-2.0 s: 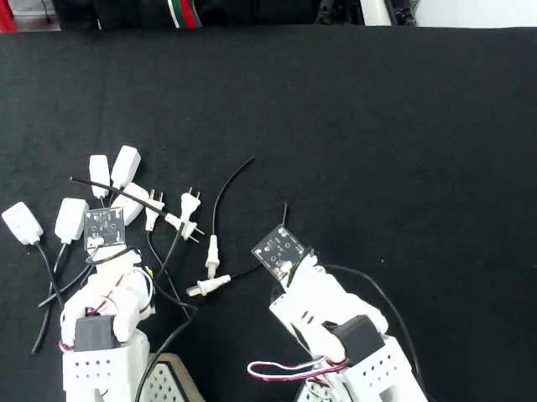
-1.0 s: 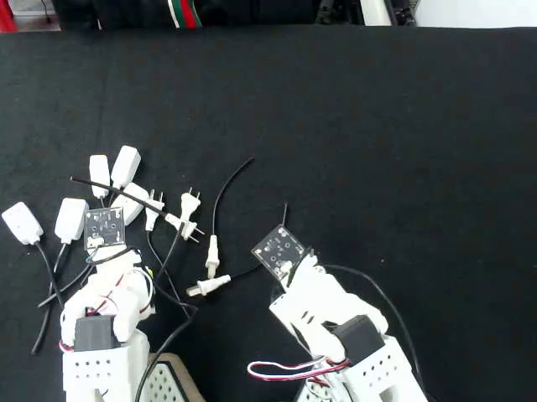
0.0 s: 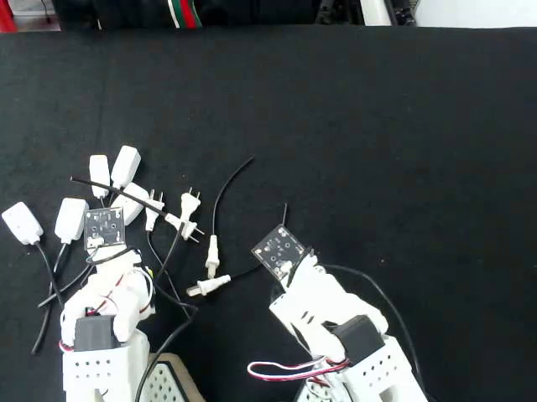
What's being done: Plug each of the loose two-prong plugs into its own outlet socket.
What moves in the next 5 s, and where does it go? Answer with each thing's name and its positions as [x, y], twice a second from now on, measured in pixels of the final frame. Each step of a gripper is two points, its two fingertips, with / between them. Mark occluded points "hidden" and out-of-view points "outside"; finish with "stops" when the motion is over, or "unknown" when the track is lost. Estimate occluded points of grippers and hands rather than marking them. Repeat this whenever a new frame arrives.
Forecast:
right gripper: [274, 273]/[281, 267] [295, 245]/[312, 240] [297, 238]/[319, 231] [296, 225]/[318, 219] [295, 227]/[317, 221] [295, 230]/[317, 224] [295, 231]/[317, 225] [297, 224]/[320, 221] [299, 221]/[321, 222] [301, 219]/[324, 221] [304, 217]/[327, 219]

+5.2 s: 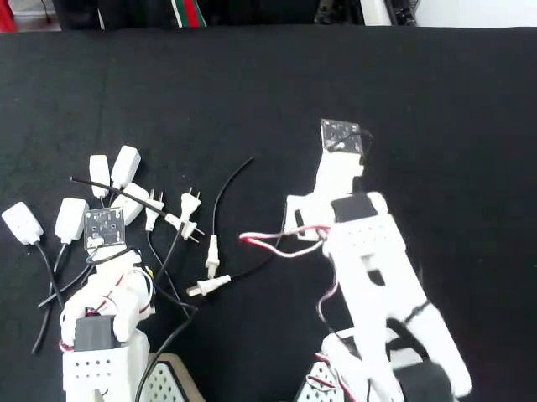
left gripper: [107, 251]/[117, 251] [107, 251]/[117, 251] [107, 251]/[117, 251] [107, 251]/[117, 251] [91, 243]/[104, 243] [74, 235]/[90, 236] [56, 225]/[82, 228] [56, 219]/[91, 227] [62, 210]/[101, 226] [68, 206]/[104, 227] [80, 226]/[110, 250]
right gripper: [305, 216]/[328, 219] [308, 219]/[331, 222] [305, 218]/[328, 220] [268, 206]/[291, 205] [264, 206]/[287, 205] [259, 206]/[282, 205] [255, 206]/[279, 204] [255, 206]/[279, 204] [255, 206]/[279, 204] [255, 206]/[279, 204] [261, 205]/[285, 204]

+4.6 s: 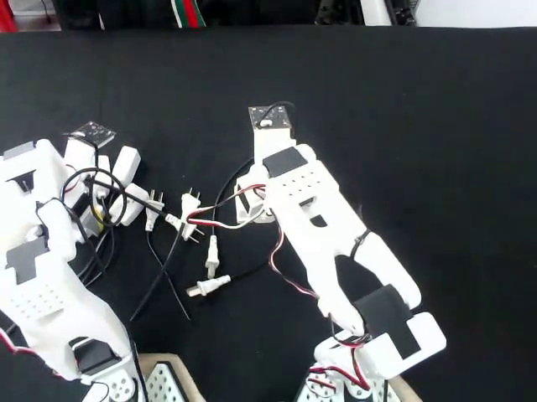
white two-prong plug: [212, 256] [212, 256] [212, 256] [212, 256] [209, 256] [195, 255] [192, 254] stops
left gripper: [69, 206]/[104, 228] [82, 231]/[112, 255] [86, 243]/[106, 252] [94, 267]/[114, 279] [94, 287]/[114, 299] [80, 285]/[100, 291] [143, 260]/[162, 272] [197, 245]/[211, 263] [217, 232]/[229, 255] [212, 222]/[225, 263] [150, 229]/[178, 254]
right gripper: [255, 206]/[279, 204] [263, 204]/[286, 203] [263, 204]/[286, 203] [245, 229]/[267, 224] [223, 252]/[243, 242] [208, 250]/[226, 240] [284, 195]/[304, 189] [326, 190]/[347, 187] [332, 201]/[354, 199] [331, 204]/[353, 202] [295, 218]/[317, 213]

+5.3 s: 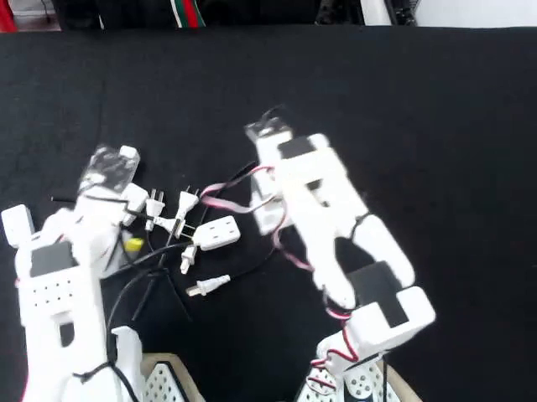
white two-prong plug: [210, 285] [210, 285] [210, 285] [213, 283] [278, 250] [315, 235] [310, 234] [310, 234] [308, 233] [306, 229] [331, 217]
left gripper: [105, 234]/[143, 245] [97, 263]/[138, 272] stops
right gripper: [268, 228]/[289, 220] [245, 233]/[270, 231] [260, 231]/[284, 233] [285, 228]/[294, 229] [334, 199]/[342, 201] [342, 181]/[351, 178] [327, 180]/[347, 175] [315, 204]/[338, 204] [299, 223]/[319, 226] [303, 220]/[314, 222] [322, 216]/[333, 210]

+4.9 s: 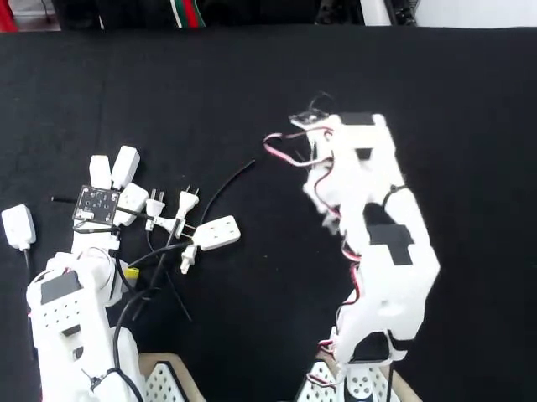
white two-prong plug: [330, 216] [329, 223] [321, 225] [317, 223] [320, 226] [327, 234] [331, 244] [330, 215] [255, 178] [224, 179] [213, 199]
left gripper: [98, 265]/[139, 274] [98, 265]/[139, 274] [98, 265]/[139, 274] [98, 265]/[139, 274] [98, 265]/[139, 274] [98, 265]/[139, 274] [98, 265]/[139, 275] [106, 264]/[147, 273] [151, 221]/[194, 235] [166, 194]/[215, 211] [171, 193]/[217, 211]
right gripper: [322, 214]/[333, 209] [319, 221]/[328, 214] [311, 224]/[321, 215] [308, 223]/[317, 214] [311, 225]/[320, 217] [317, 232]/[327, 224] [321, 240]/[331, 232] [321, 213]/[331, 205] [250, 178]/[261, 173] [216, 177]/[230, 171] [204, 197]/[216, 191]

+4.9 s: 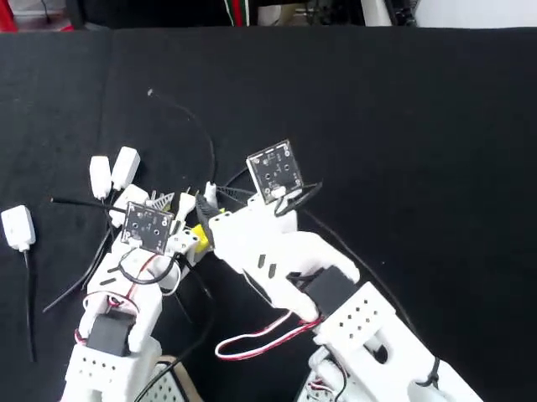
white outlet socket: [216, 235] [216, 235] [216, 235] [216, 236] [216, 236] [252, 231] [313, 223] [374, 214] [436, 231] [447, 236] hidden
white two-prong plug: [211, 197] [218, 206] hidden hidden hidden hidden hidden hidden hidden hidden hidden
left gripper: [174, 193]/[220, 213] [160, 192]/[206, 206] [124, 218]/[172, 227] [102, 234]/[151, 241] [102, 234]/[151, 241] [102, 235]/[151, 241] [102, 235]/[151, 242] [102, 235]/[151, 242] [102, 235]/[151, 243] [96, 244]/[144, 250] [91, 258]/[139, 263]
right gripper: [203, 195]/[216, 189] [206, 204]/[216, 196] [227, 217]/[237, 211] [238, 225]/[249, 220] [236, 226]/[247, 221] [271, 222]/[281, 218] [330, 214]/[341, 211] [389, 207]/[400, 204] [450, 222]/[461, 219] [470, 227]/[492, 221] [410, 213]/[436, 209]

